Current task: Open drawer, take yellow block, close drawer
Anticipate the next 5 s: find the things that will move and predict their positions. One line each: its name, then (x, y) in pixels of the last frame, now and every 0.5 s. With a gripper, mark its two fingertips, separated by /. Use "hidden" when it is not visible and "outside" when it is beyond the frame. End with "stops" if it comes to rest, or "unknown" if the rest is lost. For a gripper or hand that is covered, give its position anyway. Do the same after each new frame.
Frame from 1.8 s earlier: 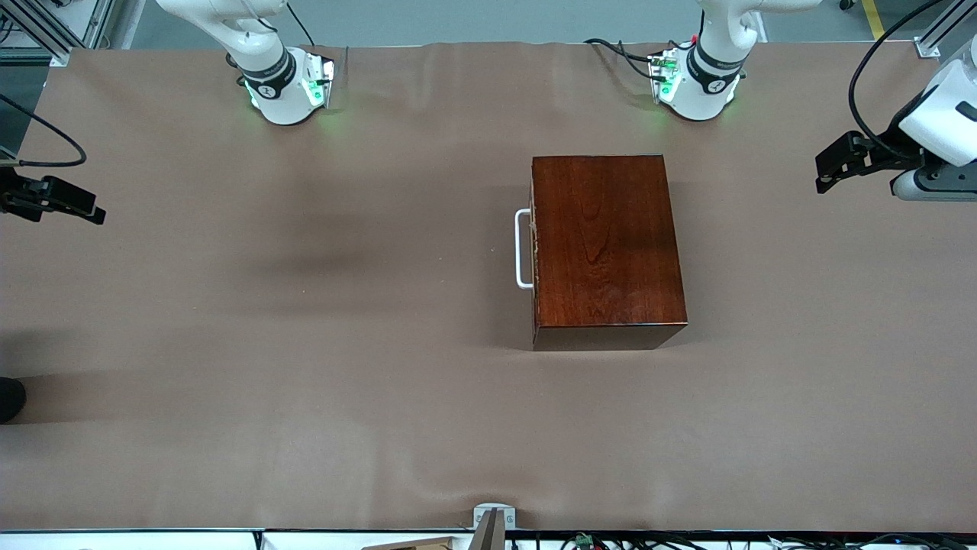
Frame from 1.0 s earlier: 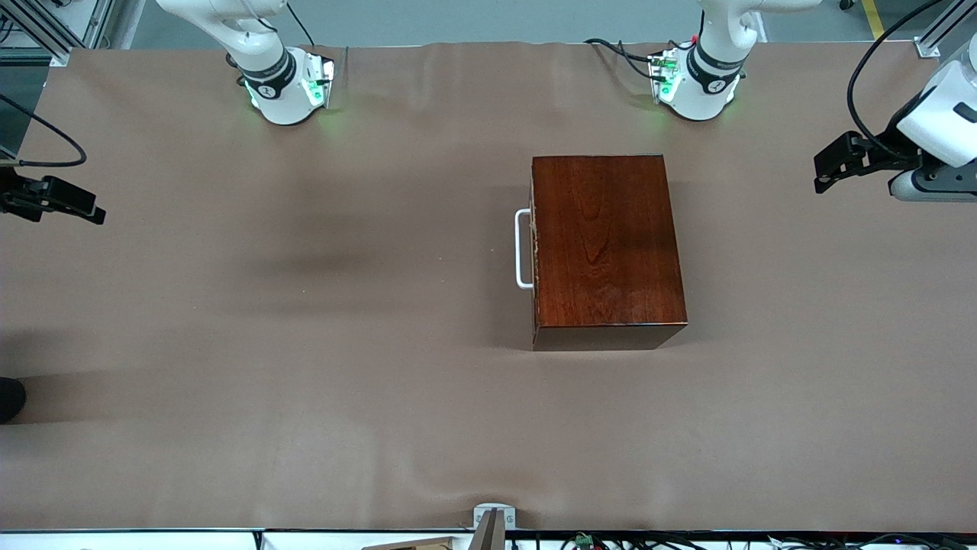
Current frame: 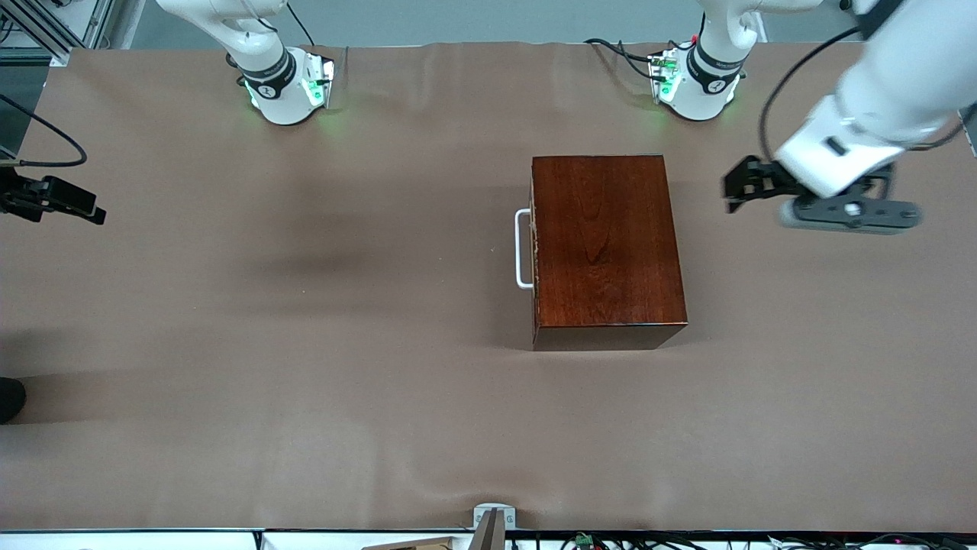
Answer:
robot's left gripper: (730, 209)/(795, 213) (580, 197)/(641, 202) (487, 191)/(541, 198) (467, 207)/(514, 214) (474, 222)/(518, 228) (484, 236)/(527, 237) (478, 241)/(522, 240) (474, 238)/(517, 237) (474, 238)/(516, 236) (481, 246)/(523, 244) (481, 245)/(521, 244)
robot's right gripper: (43, 216)/(101, 218) (43, 216)/(102, 219) (43, 217)/(102, 219) (43, 217)/(102, 219) (45, 218)/(104, 220) (50, 228)/(109, 229) (76, 247)/(133, 247) stops

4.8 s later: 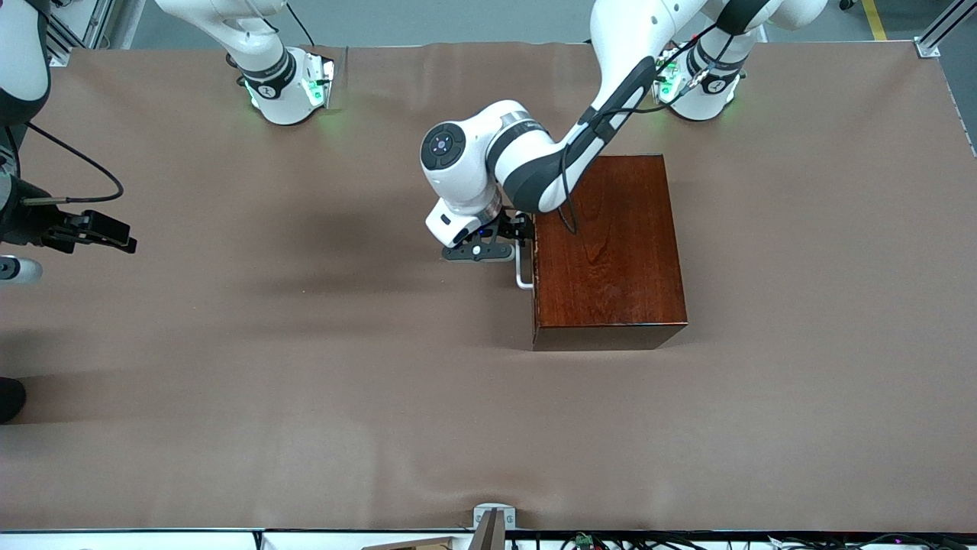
wooden drawer with white handle: (595, 251) (590, 251) (584, 251) (565, 251) (555, 251) (539, 251) (534, 251) (528, 251) (522, 251) (514, 251) (509, 251)
yellow block: hidden hidden hidden hidden (541, 246) (527, 246) (522, 246) (517, 246) (511, 246) (503, 244) (499, 245)
robot's left gripper: (480, 244)/(521, 242) (480, 246)/(521, 244) (466, 248)/(507, 248) (445, 245)/(487, 247) (437, 242)/(479, 245) (421, 240)/(463, 245) (416, 238)/(458, 245) (410, 237)/(452, 244) (404, 235)/(446, 243) (395, 232)/(438, 241) (390, 231)/(433, 240)
robot's right gripper: (75, 247)/(132, 247) (75, 247)/(132, 247) (75, 247)/(132, 247) (75, 247)/(132, 247) (75, 247)/(132, 247) (89, 255)/(145, 254) (126, 279)/(181, 275) (138, 281)/(193, 276) (156, 285)/(209, 271) (163, 290)/(212, 266) (162, 291)/(209, 264)

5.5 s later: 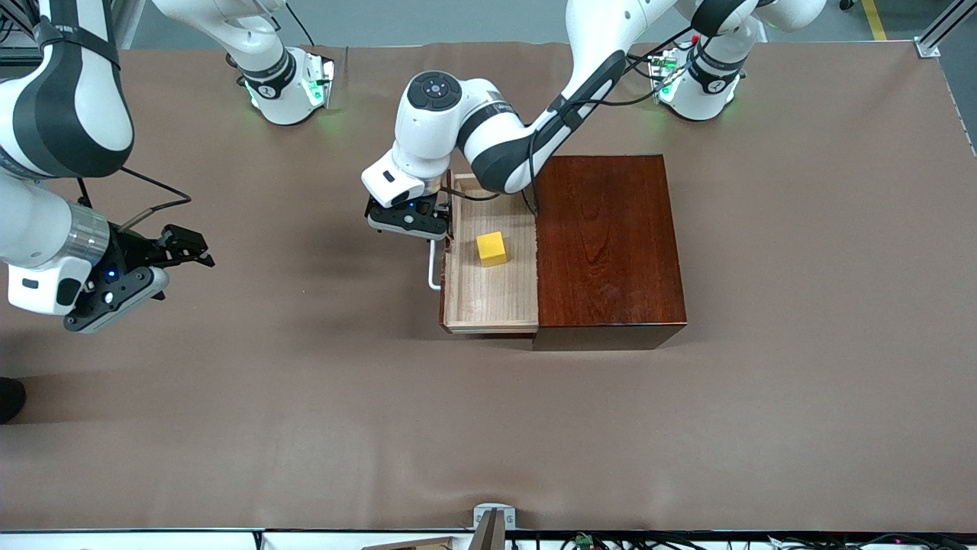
robot's left gripper: (381, 229)/(425, 238) (426, 234)/(476, 236) (569, 232)/(628, 236) (672, 219)/(734, 217) (771, 206)/(834, 203) (817, 209)/(881, 207) (811, 208)/(875, 207) (816, 207)/(881, 212) (818, 209)/(884, 215) stops
robot's right gripper: (164, 293)/(210, 262) (186, 295)/(226, 257) (248, 291)/(282, 247) (321, 288)/(346, 240) (409, 279)/(422, 232) (458, 273)/(462, 229) (483, 262)/(487, 221) (492, 260)/(496, 221) (490, 264)/(493, 225) (494, 255)/(496, 232) (495, 258)/(497, 235)

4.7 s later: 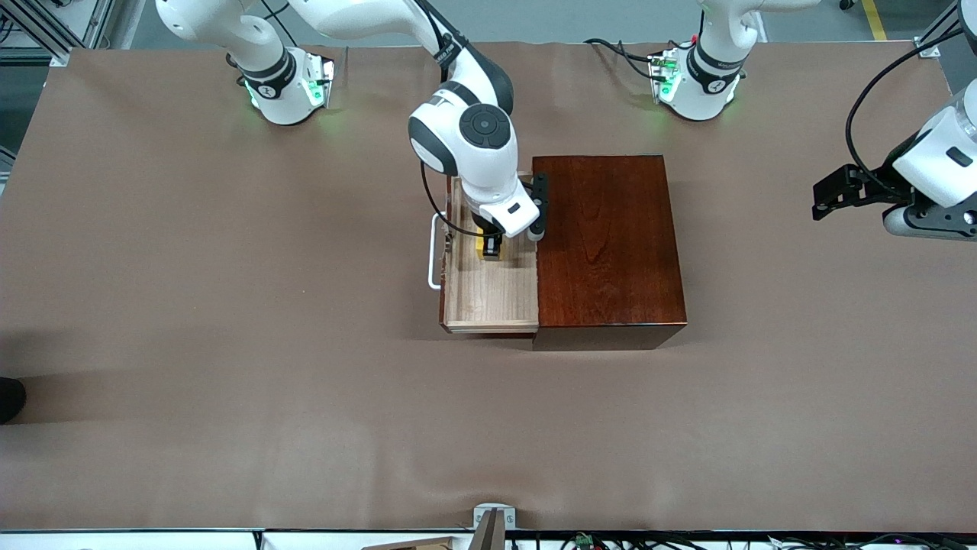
yellow block: (488, 244) (478, 249) (455, 254) (364, 265) (257, 280) (192, 289) (172, 303) (183, 321) (203, 333) (216, 341) (221, 345)
robot's left gripper: (818, 215)/(883, 221) (816, 216)/(882, 221) (815, 216)/(881, 221) (752, 205)/(817, 219) (647, 176)/(704, 203) (526, 171)/(558, 217) (438, 183)/(452, 229) (418, 214)/(424, 255) (429, 230)/(429, 270) (432, 231)/(431, 271) (441, 233)/(440, 272)
robot's right gripper: (494, 255)/(496, 232) (494, 258)/(496, 235) (464, 263)/(472, 238) (381, 260)/(402, 236) (230, 288)/(260, 270) (161, 295)/(192, 285) (162, 310)/(191, 307) (161, 326)/(187, 327) (187, 337)/(211, 339) (200, 345)/(223, 347) (206, 349)/(228, 352)

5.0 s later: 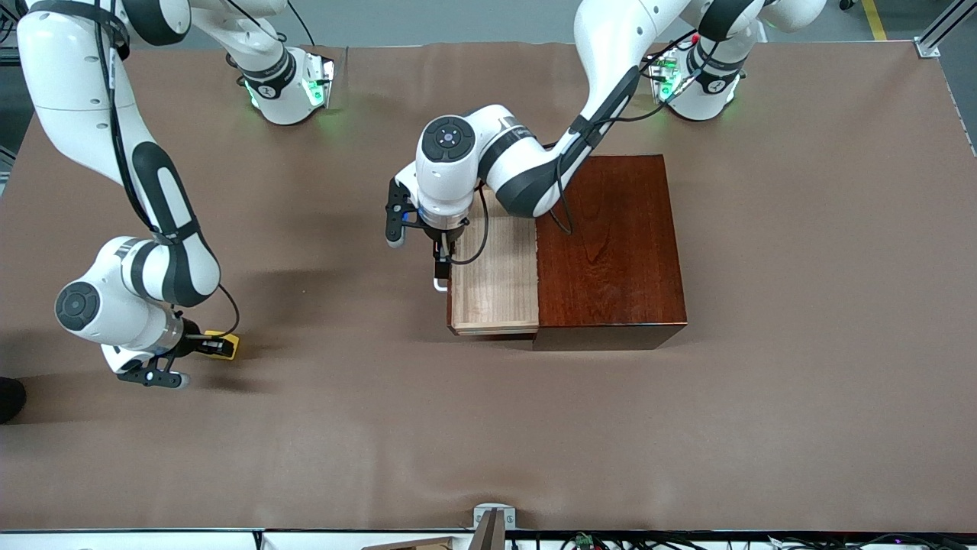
wooden drawer with white handle: (513, 251) (528, 251) (551, 251) (574, 251) (587, 251) (593, 251) stops
robot's left gripper: (442, 233)/(441, 272) (457, 234)/(456, 274) (486, 237)/(487, 278) (505, 240)/(507, 281) (516, 237)/(519, 279) (522, 233)/(525, 274) (527, 232)/(530, 274) (522, 234)/(524, 275) (464, 228)/(477, 267) (563, 212)/(610, 248) (742, 225)/(814, 249)
robot's right gripper: (206, 349)/(228, 352) (197, 341)/(235, 346) (171, 330)/(213, 334) (129, 281)/(177, 283) (86, 220)/(140, 223) (71, 214)/(126, 217) (50, 211)/(109, 215) stops

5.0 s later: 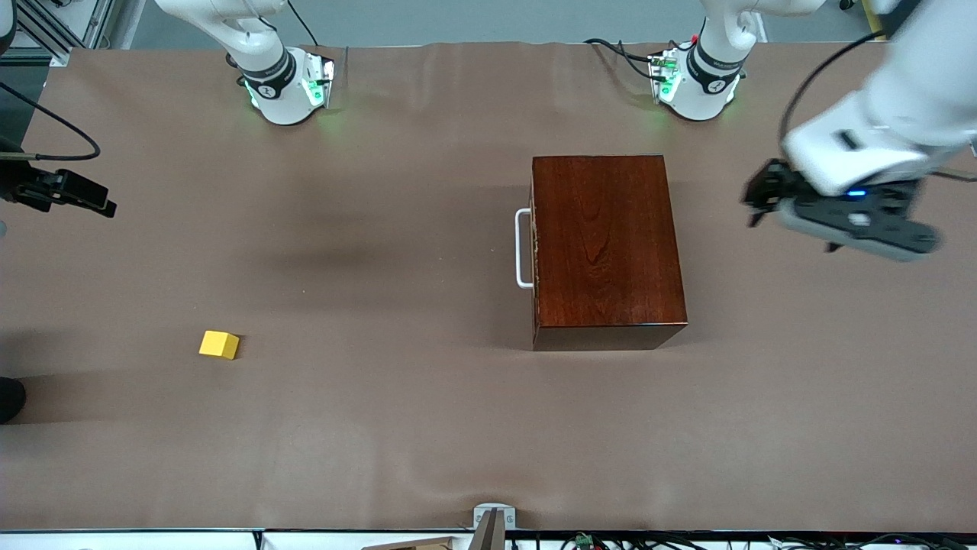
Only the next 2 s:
robot's left gripper: (751, 224)/(823, 247) (847, 212)/(923, 233) (845, 216)/(917, 214) (843, 197)/(910, 195) (840, 196)/(908, 197)

